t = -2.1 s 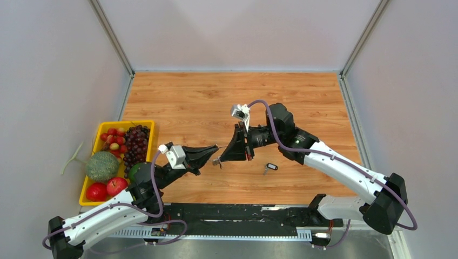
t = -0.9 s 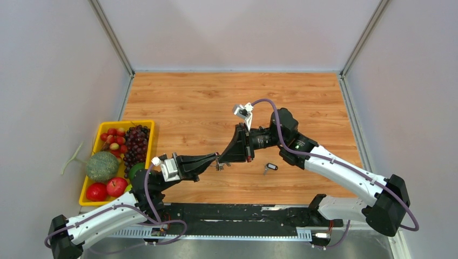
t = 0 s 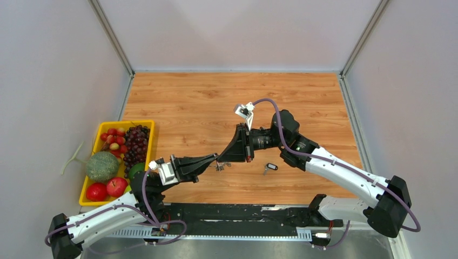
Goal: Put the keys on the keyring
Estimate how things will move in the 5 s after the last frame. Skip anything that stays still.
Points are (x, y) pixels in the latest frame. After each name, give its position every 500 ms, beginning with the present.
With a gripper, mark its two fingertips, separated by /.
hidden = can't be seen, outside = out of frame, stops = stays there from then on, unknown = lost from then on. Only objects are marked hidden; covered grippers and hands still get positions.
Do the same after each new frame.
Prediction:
robot's right gripper: (218, 158)/(218, 158) (217, 158)/(217, 158) (217, 157)/(217, 157) (217, 157)/(217, 157) (216, 155)/(216, 155) (213, 156)/(213, 156) (215, 155)/(215, 155) (214, 156)/(214, 155) (216, 156)/(217, 153) (221, 143)/(224, 138) (218, 145)/(221, 139)

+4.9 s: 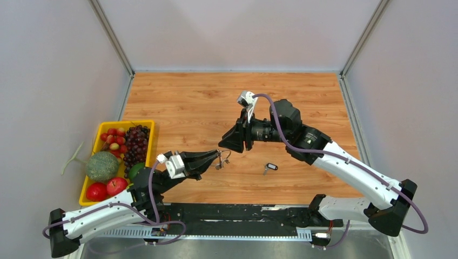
metal keyring with keys: (223, 159) (221, 155) (220, 155) (221, 155) (223, 146) (224, 144) (225, 142) (226, 137) (214, 133) (204, 132) (207, 136)
robot's left gripper: (219, 151)/(220, 152) (219, 148)/(220, 149) (218, 146)/(219, 148) (218, 145)/(221, 149) (219, 144)/(224, 151) (222, 146)/(222, 146) (222, 146)/(222, 146) (225, 140)/(225, 140) (212, 133)/(212, 133) (201, 131)/(201, 131) (202, 133)/(202, 133)
robot's right gripper: (219, 144)/(222, 138) (216, 149)/(219, 143) (216, 147)/(216, 147) (218, 145)/(218, 145) (223, 133)/(223, 133) (223, 132)/(223, 132) (226, 134)/(228, 131) (237, 138)/(248, 131) (240, 152)/(248, 145) (226, 155)/(232, 147) (218, 157)/(222, 148)

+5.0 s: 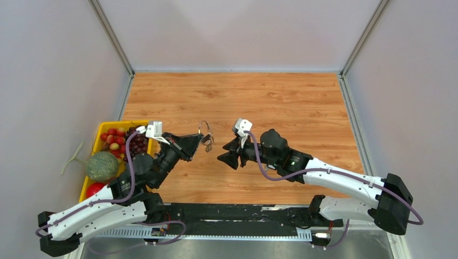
metal keyring with keys: (207, 136) (221, 149) (238, 147) (240, 150) (237, 151) stops
robot's left gripper: (202, 133)/(202, 133) (218, 143)/(218, 143) (234, 141)/(234, 141) (235, 144)/(235, 144) (230, 146)/(232, 142) (231, 138)/(233, 136) (230, 143)/(235, 141) (217, 140)/(225, 139) (213, 141)/(221, 142) (211, 146)/(220, 148) (211, 147)/(220, 149)
robot's right gripper: (218, 157)/(222, 148) (229, 152)/(236, 144) (241, 157)/(248, 150) (242, 162)/(250, 154) (241, 165)/(251, 158) (242, 167)/(252, 162) (242, 167)/(253, 161) (243, 165)/(254, 160) (245, 160)/(252, 156) stops

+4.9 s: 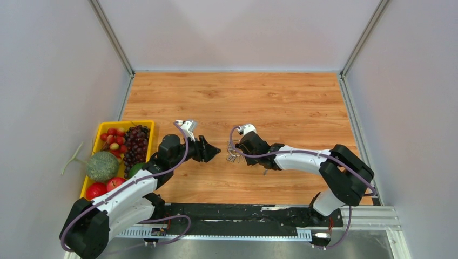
metal keyring with keys: (234, 151) (234, 151) (241, 149) (231, 149) (223, 153) (223, 153) (220, 155) (226, 157) (226, 158) (224, 158) (221, 154)
robot's left gripper: (211, 147)/(220, 149) (211, 147)/(220, 150) (212, 147)/(220, 151) (212, 143)/(217, 153) (211, 143)/(216, 157) (218, 146)/(224, 161) (227, 142)/(236, 158) (232, 143)/(237, 152) (231, 148)/(232, 150) (229, 151)/(229, 151) (227, 149)/(227, 149)
robot's right gripper: (247, 158)/(251, 156) (247, 156)/(247, 156) (244, 147)/(244, 147) (237, 143)/(237, 143) (231, 148)/(231, 148) (228, 148)/(228, 148) (227, 150)/(227, 150) (228, 151)/(228, 151) (228, 154)/(228, 154) (225, 156)/(227, 154) (231, 153)/(238, 145)

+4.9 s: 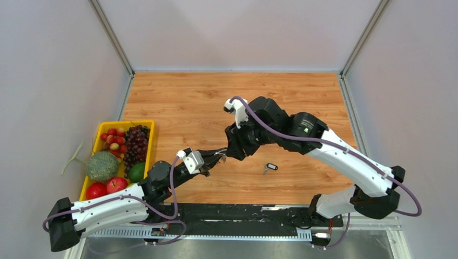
metal keyring with keys: (221, 155) (219, 154) (217, 153) (216, 153) (215, 153) (214, 153) (213, 153) (213, 153) (210, 150) (213, 148) (220, 149)
robot's left gripper: (227, 149)/(227, 149) (224, 144)/(224, 144) (221, 143)/(221, 143) (220, 142)/(220, 142) (219, 142)/(219, 142) (217, 142)/(217, 142) (217, 142)/(217, 142) (217, 142)/(217, 142) (215, 139)/(220, 144) (214, 136)/(221, 144) (217, 138)/(224, 148)
robot's right gripper: (228, 154)/(234, 147) (235, 157)/(243, 143) (225, 154)/(229, 143) (215, 150)/(218, 142) (212, 147)/(214, 141) (209, 146)/(211, 142) (208, 145)/(209, 143) (208, 144)/(208, 144) (206, 144)/(206, 144) (211, 134)/(211, 134) (219, 136)/(219, 136)

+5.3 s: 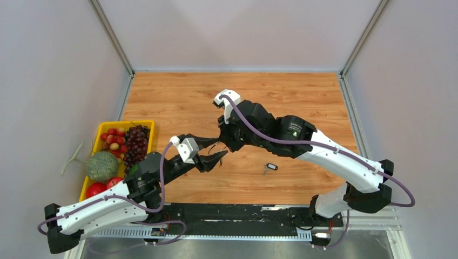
metal keyring with keys: (218, 151) (218, 153) (221, 153) (220, 153) (220, 154) (222, 153) (223, 151) (221, 148) (218, 149) (213, 148) (208, 143)
robot's left gripper: (220, 139)/(227, 150) (222, 139)/(226, 147) (222, 139)/(227, 147) (221, 139)/(224, 145) (221, 141)/(221, 141) (222, 141)/(222, 141) (223, 138)/(223, 138) (221, 134)/(221, 134) (214, 135)/(214, 135) (212, 137)/(212, 137) (203, 131)/(203, 131)
robot's right gripper: (221, 138)/(221, 138) (222, 139)/(222, 139) (221, 138)/(221, 138) (221, 138)/(221, 138) (220, 138)/(220, 138) (221, 138)/(221, 138) (221, 136)/(221, 136) (220, 133)/(220, 133) (214, 134)/(214, 134) (214, 136)/(215, 135) (225, 135)/(231, 131)

